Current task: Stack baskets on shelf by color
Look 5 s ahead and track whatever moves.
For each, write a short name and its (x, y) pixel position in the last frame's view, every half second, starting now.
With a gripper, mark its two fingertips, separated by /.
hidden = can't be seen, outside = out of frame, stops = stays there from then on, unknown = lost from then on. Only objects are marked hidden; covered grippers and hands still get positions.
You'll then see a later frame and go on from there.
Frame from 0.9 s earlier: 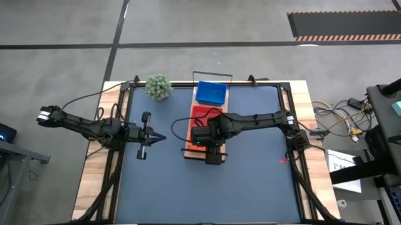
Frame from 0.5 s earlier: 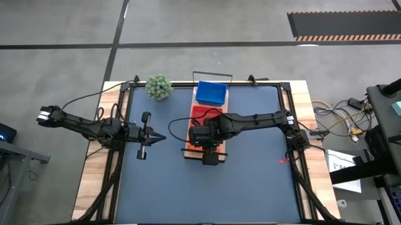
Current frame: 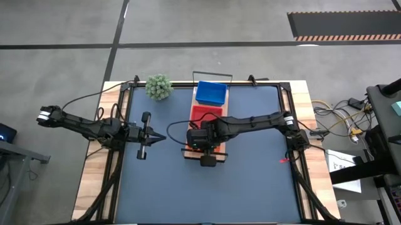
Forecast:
robot's left gripper: (165, 137)/(165, 137) (165, 137)/(165, 137) (166, 138)/(166, 138) (159, 142)/(159, 142) (154, 139)/(154, 139) (156, 141)/(156, 141) stops
robot's right gripper: (202, 148)/(202, 148) (202, 148)/(202, 148) (201, 145)/(201, 145) (216, 138)/(216, 138) (241, 133)/(241, 133) (253, 126)/(253, 126) (255, 125)/(255, 125) (253, 131)/(253, 131) stops

